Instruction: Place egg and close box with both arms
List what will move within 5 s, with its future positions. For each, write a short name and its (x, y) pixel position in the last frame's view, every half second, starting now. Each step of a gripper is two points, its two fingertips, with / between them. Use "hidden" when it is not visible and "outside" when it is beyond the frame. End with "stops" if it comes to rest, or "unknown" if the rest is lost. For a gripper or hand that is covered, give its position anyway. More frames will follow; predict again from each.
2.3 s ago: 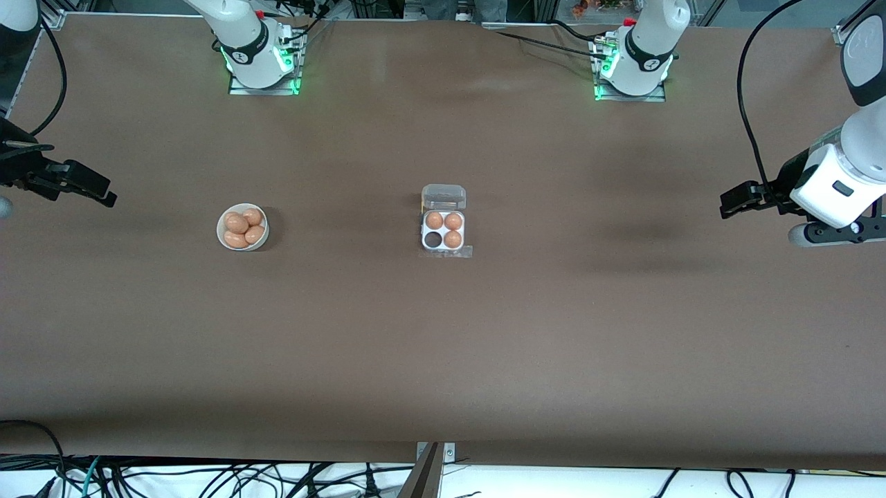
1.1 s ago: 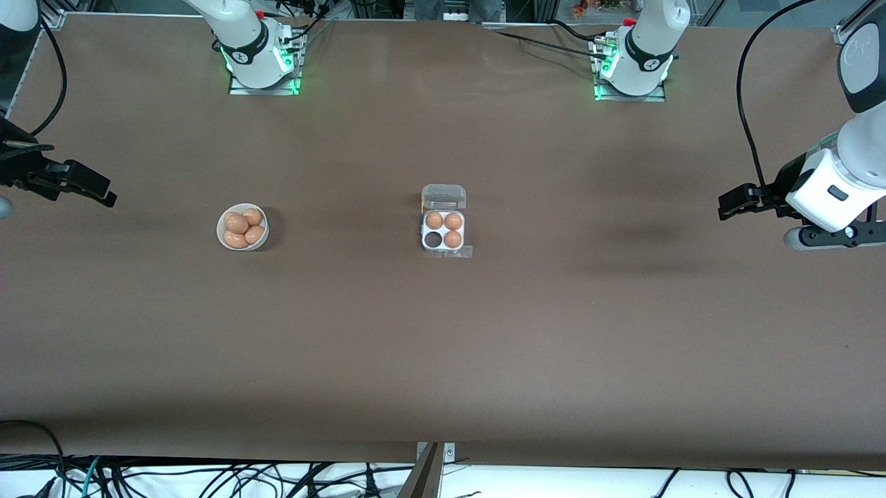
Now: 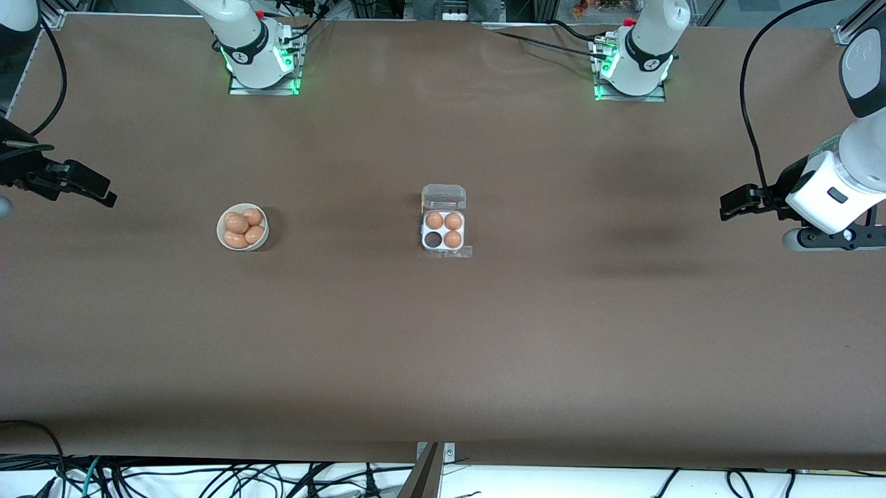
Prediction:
brown egg: (237, 224) (237, 224) (237, 224) (237, 224) (237, 224) (237, 224) (237, 224) (237, 224) (237, 224) (235, 224) (262, 228)
robot's right gripper: (60, 196)/(112, 202) (60, 196)/(112, 202) (104, 212)/(152, 215) (169, 241)/(210, 243) (211, 237)/(248, 236) (216, 231)/(253, 229) (219, 231)/(252, 228) (228, 231)/(247, 229) (229, 231)/(247, 229) (227, 231)/(245, 229) (240, 238)/(260, 236)

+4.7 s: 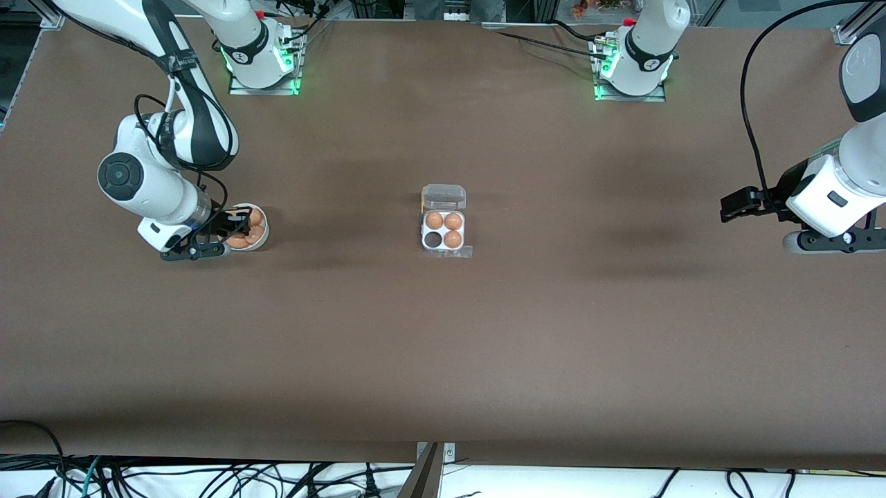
brown egg: (234, 224) (280, 231) (384, 240) (425, 238) hidden hidden (433, 239) stops
robot's left gripper: (725, 216)/(777, 215) (725, 216)/(777, 215) (724, 216)/(776, 215) (724, 216)/(777, 215) (724, 216)/(777, 215) (726, 217)/(778, 215) (725, 217)/(778, 216) (717, 216)/(768, 216) (629, 190)/(649, 190) (513, 164)/(516, 163) (462, 160)/(465, 159)
robot's right gripper: (226, 234)/(245, 232) (270, 239)/(290, 238) (366, 244)/(385, 248) (408, 239)/(426, 244) (423, 236)/(441, 240) (421, 238)/(446, 244) (401, 251)/(437, 258) (308, 273)/(348, 282) (212, 263)/(256, 275) (86, 189)/(135, 200) (56, 157)/(108, 167)

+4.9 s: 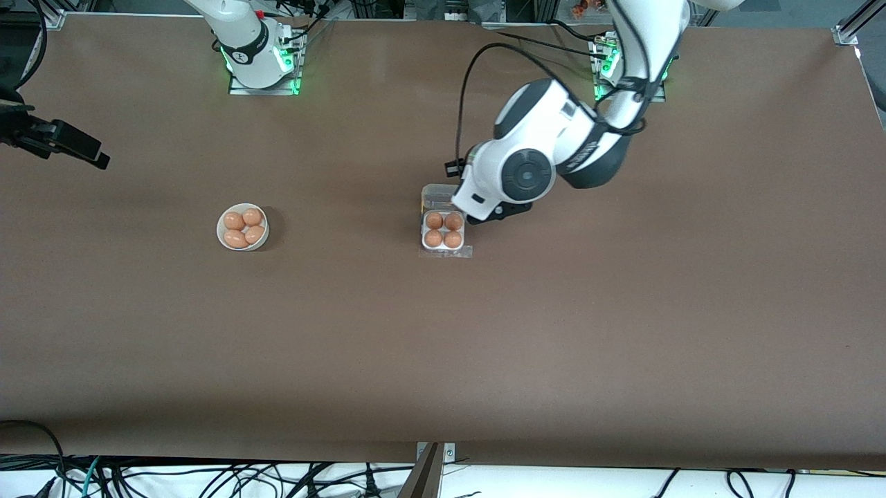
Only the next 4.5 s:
clear plastic egg box lid: (443, 196) hidden (443, 206) (443, 227) stops
robot's left gripper: (468, 159)/(471, 159) (446, 155)/(449, 154) (445, 172)/(448, 171) (450, 205)/(459, 202) (521, 229)/(546, 216) (577, 257)/(620, 238) (662, 295)/(707, 281) (728, 262)/(781, 256) (739, 219)/(794, 216) (744, 192)/(800, 190)
robot's right gripper: (53, 154)/(105, 164) (63, 169)/(113, 179) (71, 179)/(120, 188) stops

